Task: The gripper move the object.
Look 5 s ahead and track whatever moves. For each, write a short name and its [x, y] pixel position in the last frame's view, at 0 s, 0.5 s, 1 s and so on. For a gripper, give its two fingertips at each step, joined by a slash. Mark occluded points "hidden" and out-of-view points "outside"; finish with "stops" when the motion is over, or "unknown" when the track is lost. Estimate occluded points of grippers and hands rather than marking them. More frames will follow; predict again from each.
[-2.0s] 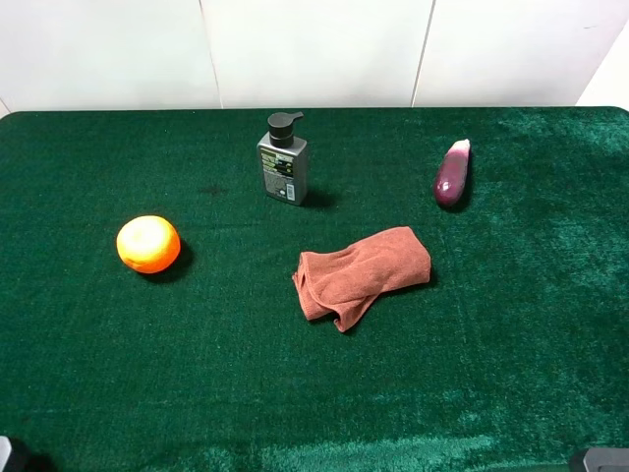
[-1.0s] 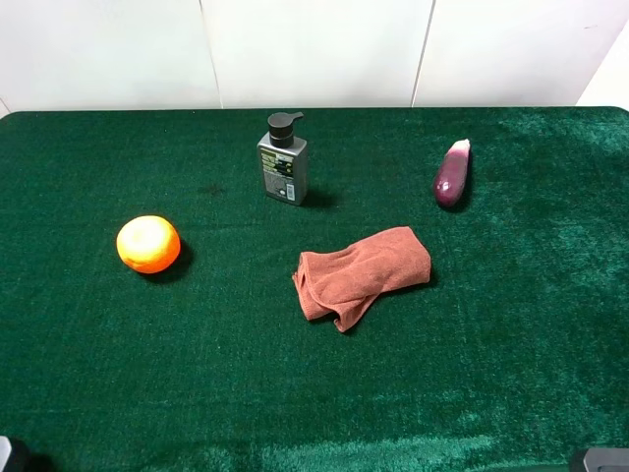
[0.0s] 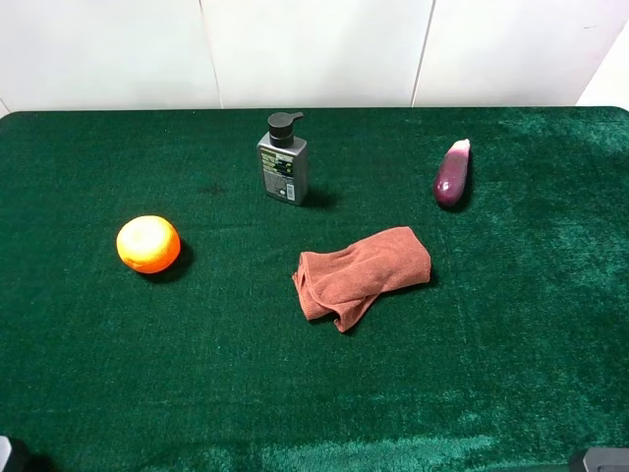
black robot gripper: outside [615, 51]/[627, 74] [514, 57]/[618, 67] [426, 66]/[509, 47] [337, 75]/[400, 28] [286, 104]/[334, 58] [260, 138]/[303, 94] [262, 154]/[302, 112] [263, 171]/[301, 130] [265, 181]/[299, 145] [274, 172]/[290, 154]

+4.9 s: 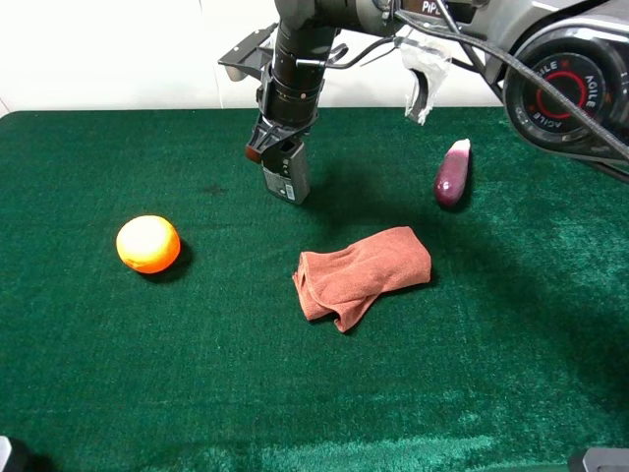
gray pump bottle: [283, 159] [283, 159] [281, 144] [288, 120] [316, 70] [394, 53] [469, 46] [523, 85] [537, 120] [530, 136] [527, 147]
black robot gripper: [274, 172]/[290, 154] [274, 171]/[290, 154] [272, 155]/[288, 139] [277, 132]/[295, 115] [304, 79]/[322, 63] [381, 61]/[403, 48] [454, 52]/[478, 41] [504, 92]/[531, 81] [518, 126]/[544, 117] [510, 142]/[536, 133] [508, 153]/[533, 143]

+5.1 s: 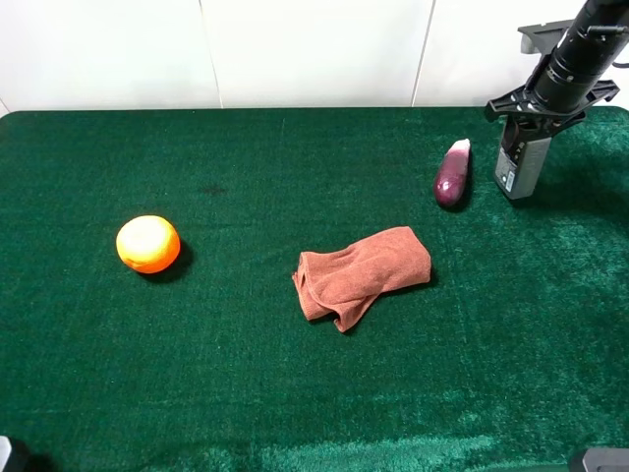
gray pump bottle: [526, 149] [531, 163] stops
black robot gripper: [507, 155]/[533, 146] [497, 153]/[546, 139] [494, 149]/[548, 133] [544, 103]/[611, 87] outside outside outside outside outside outside outside

